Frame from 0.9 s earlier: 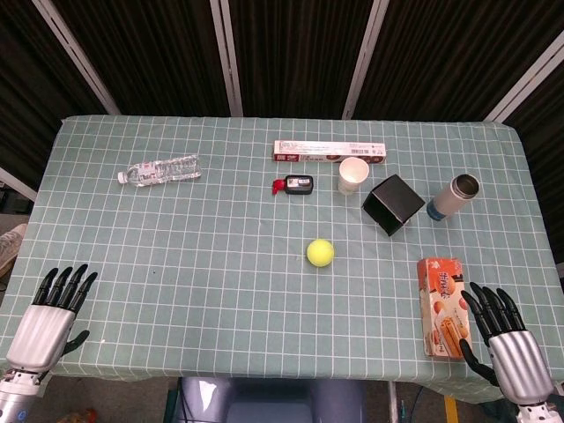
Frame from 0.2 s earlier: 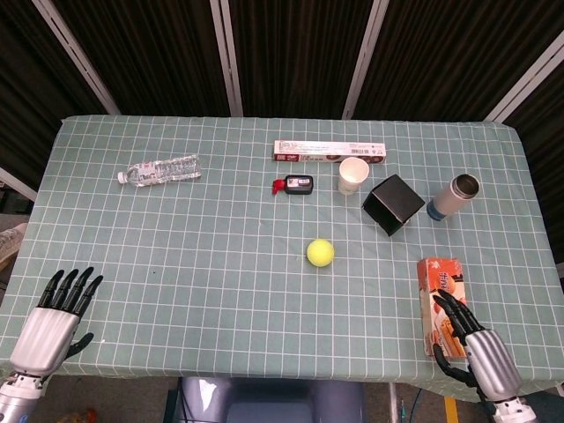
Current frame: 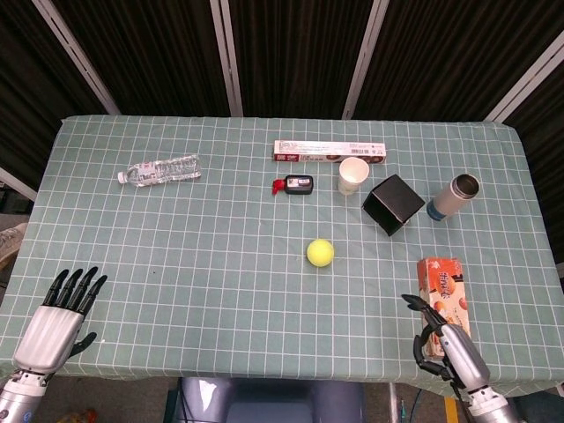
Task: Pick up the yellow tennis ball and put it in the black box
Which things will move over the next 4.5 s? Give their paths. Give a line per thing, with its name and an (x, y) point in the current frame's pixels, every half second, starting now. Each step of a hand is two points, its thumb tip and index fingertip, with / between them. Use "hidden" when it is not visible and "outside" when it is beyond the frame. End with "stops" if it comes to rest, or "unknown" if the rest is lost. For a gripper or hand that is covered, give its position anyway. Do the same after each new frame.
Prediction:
yellow tennis ball: (320, 252) (320, 252) (320, 252) (322, 250) (331, 243) (351, 228) (374, 214) (391, 202) (396, 198) (397, 197)
black box: (393, 204) (393, 204) (393, 204) (393, 204) (393, 204) (393, 204) (393, 204) (403, 196) stops
left robot hand: (95, 334)/(107, 277) (92, 328)/(100, 270) (90, 324)/(97, 265) (88, 322)/(94, 262) (87, 318)/(92, 259) (86, 315)/(89, 255) (84, 311)/(86, 252) (86, 311)/(88, 253) (86, 314)/(90, 255) (82, 324)/(85, 264)
right robot hand: (417, 337)/(408, 306) (360, 320)/(345, 308) (321, 323)/(310, 292) (311, 304)/(304, 277) (309, 284)/(305, 261) (322, 264)/(320, 244) (345, 248)/(345, 229) (370, 226)/(370, 214) (366, 232)/(366, 218) (381, 268)/(378, 258)

